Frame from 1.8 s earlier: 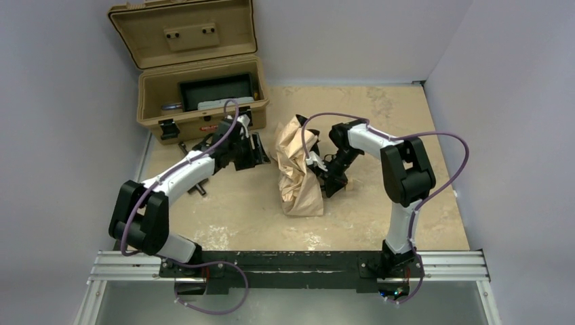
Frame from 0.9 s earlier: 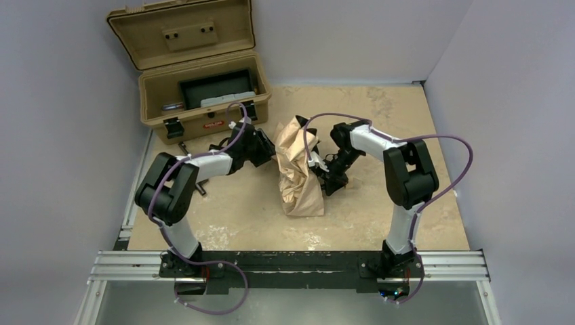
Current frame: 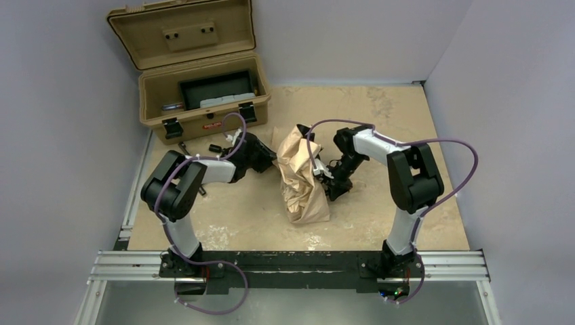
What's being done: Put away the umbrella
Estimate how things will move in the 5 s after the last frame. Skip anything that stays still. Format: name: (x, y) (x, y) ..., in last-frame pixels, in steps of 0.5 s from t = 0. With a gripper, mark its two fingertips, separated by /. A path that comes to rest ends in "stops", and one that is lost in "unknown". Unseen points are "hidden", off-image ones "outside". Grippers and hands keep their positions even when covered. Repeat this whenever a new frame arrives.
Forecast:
beige folding umbrella: (304, 176) (306, 177) (308, 177) (307, 169) (310, 158) (313, 144) (314, 143) (307, 159) (299, 176) stops
robot's left gripper: (273, 161)/(278, 156) (277, 162)/(278, 161) (292, 147)/(292, 146) (287, 157)/(287, 157) (286, 163)/(286, 162) (285, 166)/(285, 166) (287, 165)/(287, 164) (296, 149)/(296, 148) (297, 145)/(298, 145) (294, 148)/(295, 148) (291, 151)/(298, 144)
robot's right gripper: (331, 199)/(330, 198) (334, 197)/(333, 195) (336, 195)/(335, 193) (332, 181)/(331, 179) (328, 169)/(328, 167) (330, 155)/(329, 153) (330, 156)/(330, 153) (321, 185)/(320, 183) (323, 190)/(323, 189) (326, 201)/(325, 199) (327, 193)/(325, 189)

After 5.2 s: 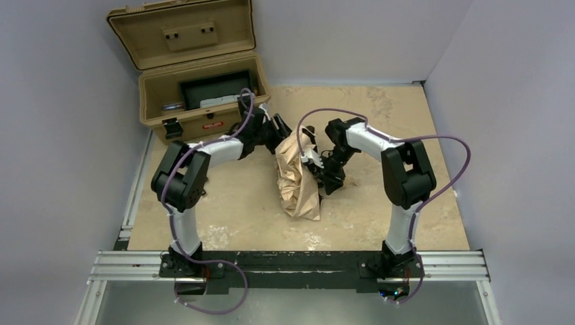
beige folding umbrella: (301, 176) (303, 175) (303, 177) (304, 180) (307, 185) (307, 187) (307, 187) (308, 188) (311, 188) (317, 191) (317, 191)
robot's left gripper: (290, 146)/(299, 138) (281, 138)/(292, 132) (273, 132)/(284, 127) (290, 143)/(300, 143) (292, 180)/(296, 179) (292, 182)/(298, 182) (278, 153)/(287, 150) (291, 165)/(296, 164) (299, 189)/(301, 189) stops
robot's right gripper: (327, 193)/(325, 186) (331, 186)/(329, 173) (336, 185)/(333, 170) (332, 174)/(328, 155) (308, 181)/(301, 156) (302, 196)/(301, 195) (301, 199)/(301, 198) (303, 200)/(302, 197) (306, 197)/(306, 196) (312, 200)/(308, 187) (315, 203)/(301, 176)

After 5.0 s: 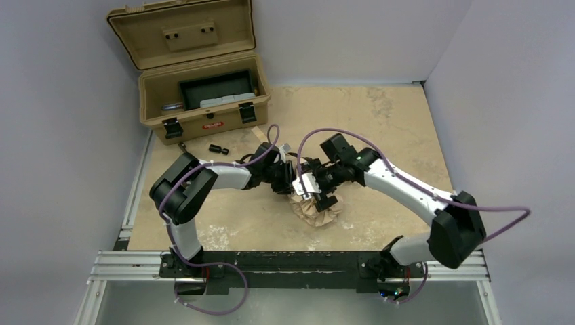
robot's left gripper: (298, 193)/(303, 192) (297, 192)/(304, 190) (275, 164)/(287, 160) (293, 173)/(297, 173) (309, 195)/(310, 195) (311, 196)/(316, 195) (293, 179)/(301, 176) (247, 189)/(262, 190) (272, 195)/(285, 219) (297, 182)/(305, 209) (303, 184)/(307, 210)
robot's right gripper: (314, 203)/(301, 176) (313, 200)/(309, 191) (314, 200)/(311, 194) (315, 202)/(311, 195) (320, 207)/(314, 192) (320, 205)/(317, 200) (320, 204)/(317, 198) (317, 201)/(315, 196) (314, 203)/(313, 198) stops

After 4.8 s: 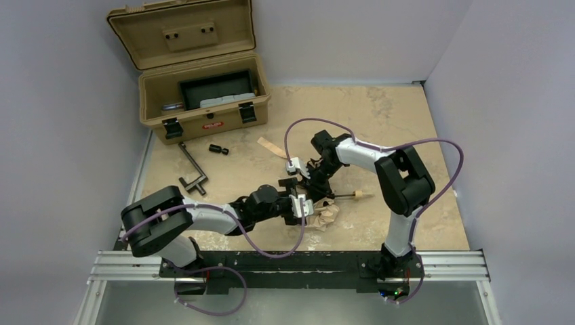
robot's left gripper: (302, 182)/(308, 209) (302, 186)/(306, 213) (304, 187)/(307, 207) (312, 193)/(312, 198) (313, 194)/(313, 199) (315, 194)/(316, 199) (319, 196)/(320, 201) (319, 196)/(320, 200) (313, 195)/(315, 199) (290, 182)/(296, 186) (306, 162)/(310, 162)
robot's right gripper: (311, 204)/(310, 200) (311, 204)/(310, 199) (310, 203)/(309, 198) (320, 194)/(317, 181) (333, 183)/(331, 166) (342, 196)/(335, 168) (332, 210)/(321, 184) (329, 202)/(323, 184) (322, 198)/(319, 190) stops

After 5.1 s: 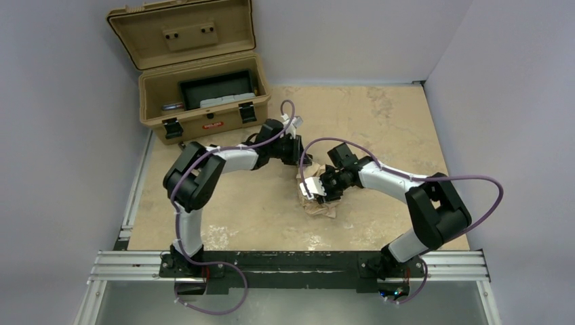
beige folding umbrella: (321, 188) (324, 191) (324, 195) (324, 196) (321, 199) (321, 199) (322, 199) (324, 195) (326, 191) (327, 186) (324, 182)
robot's left gripper: (310, 163)/(312, 163) (320, 189)/(320, 189) (313, 191)/(317, 192) (272, 177)/(280, 179) (270, 192)/(283, 211) (306, 190)/(310, 218) (311, 188)/(313, 214) (313, 199)/(314, 207) (315, 194)/(316, 201) (316, 189)/(317, 195) (316, 188)/(318, 191)
robot's right gripper: (321, 199)/(318, 190) (323, 200)/(321, 191) (325, 205)/(323, 197) (324, 205)/(321, 198) (320, 208)/(318, 203) (318, 208)/(317, 204) (318, 208)/(317, 204) (319, 207)/(316, 200) (329, 186)/(326, 172) (343, 172)/(341, 141) (331, 195)/(322, 169)

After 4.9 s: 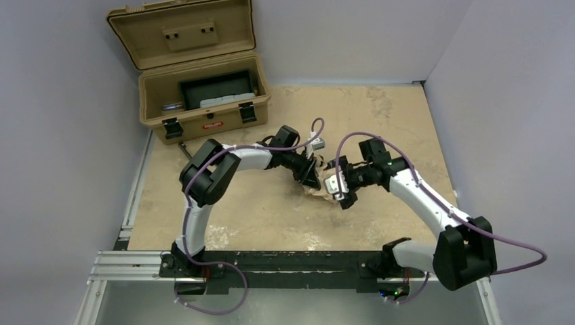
beige folding umbrella: (324, 182) (319, 181) (313, 181) (313, 184) (312, 187) (312, 189) (313, 187) (314, 185) (313, 183) (312, 181) (310, 179)
robot's left gripper: (316, 188)/(318, 191) (315, 194)/(317, 195) (302, 188)/(311, 188) (270, 191)/(282, 201) (283, 189)/(292, 211) (298, 184)/(301, 207) (299, 192)/(300, 199) (302, 192)/(304, 201) (306, 193)/(309, 200) stops
robot's right gripper: (332, 196)/(323, 169) (325, 194)/(321, 182) (321, 193)/(318, 185) (318, 196)/(314, 188) (312, 200)/(309, 194) (309, 202)/(307, 196) (308, 201)/(306, 194) (313, 178)/(311, 160) (325, 191)/(314, 165) (319, 196)/(306, 173) (316, 190)/(309, 180)

